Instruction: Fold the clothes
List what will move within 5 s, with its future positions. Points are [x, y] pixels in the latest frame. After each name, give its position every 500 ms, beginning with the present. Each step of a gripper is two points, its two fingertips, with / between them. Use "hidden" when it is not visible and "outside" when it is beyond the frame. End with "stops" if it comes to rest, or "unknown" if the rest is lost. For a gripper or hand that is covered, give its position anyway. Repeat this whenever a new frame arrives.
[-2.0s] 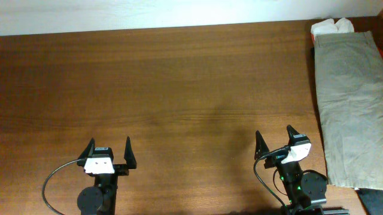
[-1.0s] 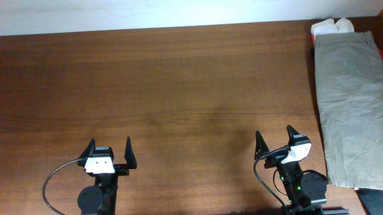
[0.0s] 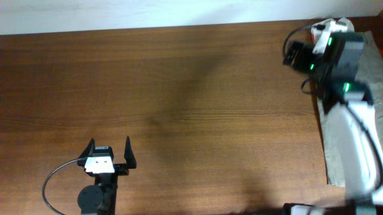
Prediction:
khaki shorts: [352, 110] [352, 110] [353, 109] [341, 106] [309, 102] [295, 100] [285, 98] [214, 114] stops
white printed shirt: [349, 99] [349, 99] [349, 99] [347, 97] [342, 92] stops
robot's right gripper: [293, 44]/[325, 51] [310, 62]/[334, 66] [325, 69]/[334, 70] [332, 46]/[332, 46] [271, 44]/[273, 45] [231, 64]/[247, 64] [238, 67]/[239, 67] [155, 99]/[157, 98] [338, 82]/[368, 98] [356, 114]/[367, 125] outside

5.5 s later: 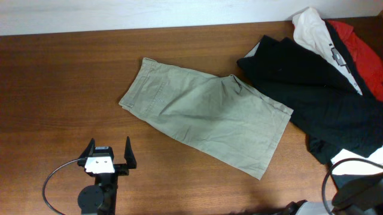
khaki shorts: [212, 115] [212, 115] [212, 115] [212, 115] [215, 115] [163, 105] [163, 103] [163, 103] [166, 102] [166, 102] [159, 101]
robot's left gripper: [95, 139]/[128, 138] [112, 133]/[144, 141] [112, 95]/[141, 96] [116, 113]/[139, 105] [130, 105]/[140, 100] [82, 123]/[83, 122] [60, 134]/[77, 116] [38, 86]/[63, 71] [73, 105]/[87, 95] [95, 106]/[99, 103] [66, 80]/[66, 80]
robot's right gripper: outside [271, 63]/[300, 70] stops

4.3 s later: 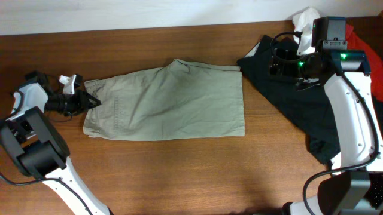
khaki shorts: [170, 102] [162, 101] [155, 101] [153, 102] [157, 106] [157, 106] [163, 110] [164, 111] stops
robot's left gripper: [94, 104]/[100, 101] [97, 105]/[97, 105] [79, 58]/[79, 58] [163, 77]/[163, 77] [180, 97]/[182, 97] [170, 108]/[172, 109] [189, 121]/[189, 121] [199, 95]/[199, 95] [178, 122]/[178, 122] [199, 124]/[201, 124] [101, 84]/[124, 79]

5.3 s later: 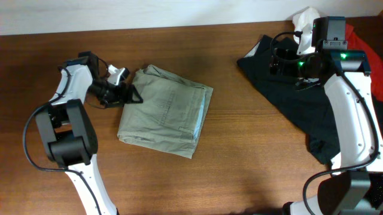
khaki shorts: [166, 112] [165, 105] [52, 92] [54, 68] [54, 58] [51, 61] [49, 63] stops
robot's left gripper: [126, 104]/[143, 100] [138, 93]/[138, 93] [18, 131]/[18, 128] [52, 98]/[52, 93] [52, 84]/[54, 78] [44, 90]/[53, 68] [44, 83]/[44, 83] [37, 71]/[47, 55] [53, 67]/[72, 46] stops
robot's right gripper: [271, 63]/[300, 70] [271, 63]/[300, 70] [272, 63]/[300, 70] [272, 63]/[300, 70] [271, 63]/[300, 70] [271, 63]/[300, 70] [271, 63]/[300, 70] [271, 63]/[300, 70] [273, 71]/[303, 76] [283, 94]/[316, 97] [266, 131]/[295, 124]

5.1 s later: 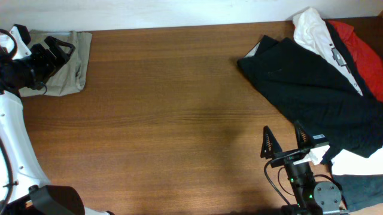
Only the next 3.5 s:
robot's left gripper: [54, 66]/[73, 46] [54, 66]/[73, 46] [54, 66]/[73, 46] [59, 85]/[82, 65] [91, 130]/[122, 125] [81, 145]/[111, 135] [83, 143]/[115, 136] [83, 143]/[115, 136]

